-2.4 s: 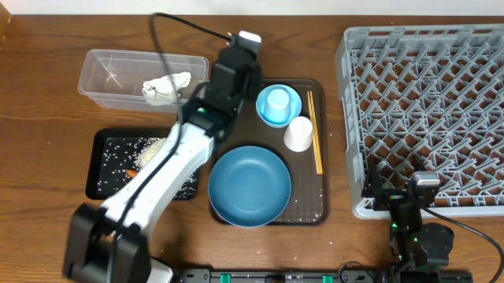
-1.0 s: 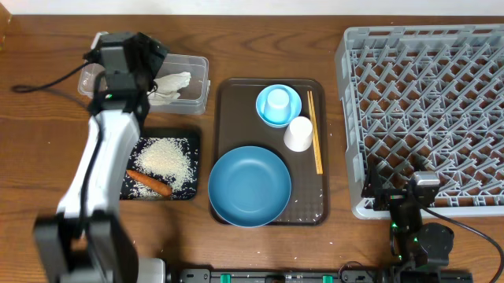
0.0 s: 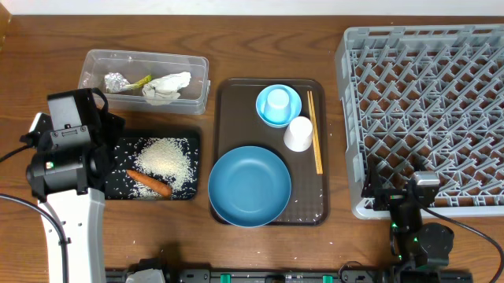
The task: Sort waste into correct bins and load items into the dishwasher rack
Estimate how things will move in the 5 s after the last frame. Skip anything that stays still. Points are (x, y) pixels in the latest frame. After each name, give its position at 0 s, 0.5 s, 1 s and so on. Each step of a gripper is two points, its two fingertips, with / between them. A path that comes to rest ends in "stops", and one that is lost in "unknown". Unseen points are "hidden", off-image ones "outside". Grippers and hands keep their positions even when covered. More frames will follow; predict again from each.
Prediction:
pink cup: (298, 134) (298, 134) (298, 134) (298, 134) (298, 134) (298, 134) (298, 134) (298, 134) (298, 134) (298, 134) (309, 122)
robot's right gripper: (370, 160)/(412, 159) (370, 160)/(412, 159) (352, 167)/(368, 167) (341, 183)/(349, 172) (340, 161)/(358, 159) (339, 151)/(364, 143) (305, 122)/(338, 113) (293, 121)/(332, 117) (289, 131)/(325, 125) (289, 136)/(313, 131) (291, 134)/(311, 130)

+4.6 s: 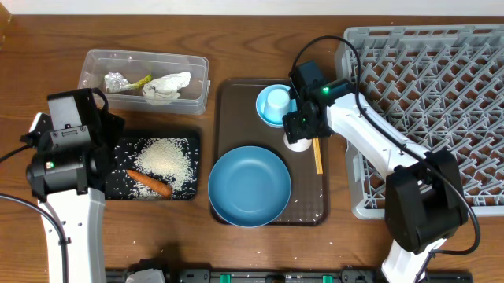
pink cup: (298, 134) (314, 116) (339, 85) (414, 53) (407, 38) (399, 35) (399, 35) (399, 35) (399, 34) (419, 28) (461, 14)
robot's right gripper: (289, 136)/(313, 131) (291, 133)/(311, 130) (328, 85)/(354, 84) (470, 77)/(495, 88) (459, 82)/(483, 95) (417, 68)/(452, 81) (398, 34)/(437, 43) (391, 26)/(426, 35) (387, 33)/(419, 41) (392, 37)/(412, 42) (454, 15)/(478, 23)

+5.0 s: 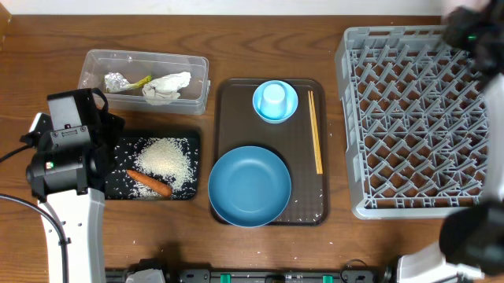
pink cup: (461, 14) (483, 51) (486, 79) (468, 90) (460, 95) (455, 101) stops
robot's right gripper: (454, 15)/(478, 23) (483, 58)/(502, 75) (494, 73)/outside (474, 80)/(483, 99) (466, 89)/(474, 107) (474, 76)/(487, 105) (416, 28)/(444, 48) (269, 51)/(308, 48) (254, 87)/(289, 83) (260, 90)/(289, 87) (257, 94)/(286, 91)

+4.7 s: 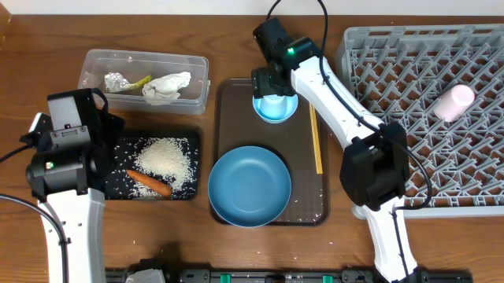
light blue cup: (273, 99) (270, 100) (271, 98) (356, 76) (490, 69) (502, 102) (482, 124) stops
robot's right gripper: (260, 90)/(289, 87) (253, 97)/(280, 93) (261, 94)/(280, 92) (371, 2)/(397, 7) (501, 50)/outside outside outside (439, 38)/(469, 53) (286, 51)/(311, 47) (234, 95)/(253, 88) (241, 99)/(257, 94)

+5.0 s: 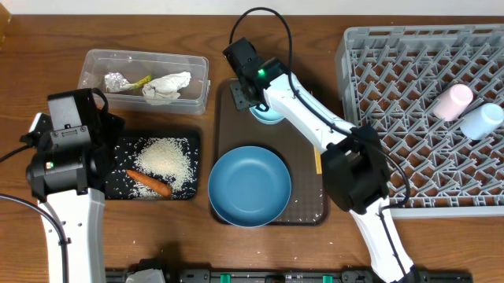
light blue bowl: (270, 102) (278, 90) (309, 74) (407, 48) (402, 51) (405, 52) (417, 53) (430, 53) stops
robot's right gripper: (241, 99)/(257, 94) (246, 107)/(246, 107) (290, 56)/(290, 56) (398, 35)/(398, 35) (402, 39)/(402, 39) (407, 41)/(407, 41) (431, 51)/(435, 62) (457, 28)/(483, 55) (348, 33)/(390, 40) (253, 118)/(289, 113) (260, 152)/(291, 146)

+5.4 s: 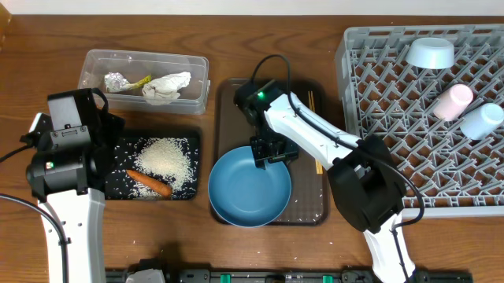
dark blue plate: (250, 186) (234, 170) (241, 171) (246, 169) (247, 169) (252, 166) (354, 127) (437, 124) (451, 123) (465, 122) (465, 127)
robot's right gripper: (265, 168)/(285, 164) (274, 166)/(274, 166) (281, 164)/(281, 164) (277, 159)/(302, 154) (275, 169)/(289, 167) (291, 161)/(291, 161) (403, 142)/(403, 142) (482, 146)/(482, 146) outside outside (502, 145)/(502, 145)

